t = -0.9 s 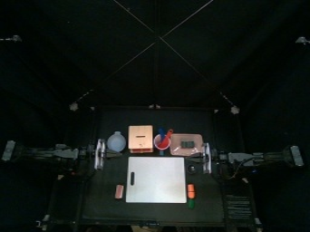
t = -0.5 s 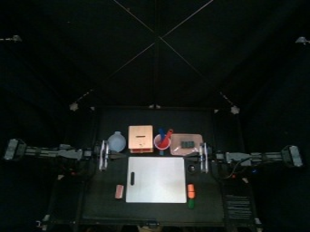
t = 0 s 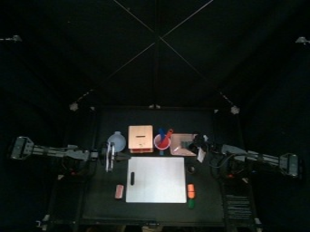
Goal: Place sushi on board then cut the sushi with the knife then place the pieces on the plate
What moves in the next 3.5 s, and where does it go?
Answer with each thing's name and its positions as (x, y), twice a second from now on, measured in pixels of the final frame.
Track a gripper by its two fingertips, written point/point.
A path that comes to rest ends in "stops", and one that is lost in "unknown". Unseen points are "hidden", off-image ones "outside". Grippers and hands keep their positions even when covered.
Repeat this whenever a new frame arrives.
dark green sushi roll: (187, 144) (187, 144) (187, 144) (187, 144) (187, 144) (187, 145) (183, 149) (178, 157)
right gripper: (188, 146)/(186, 150) (189, 139)/(185, 149) (186, 139)/(184, 149) (186, 139)/(184, 149) (186, 140)/(185, 149) (186, 142)/(185, 148) (184, 146)/(181, 151) (180, 155)/(176, 159)

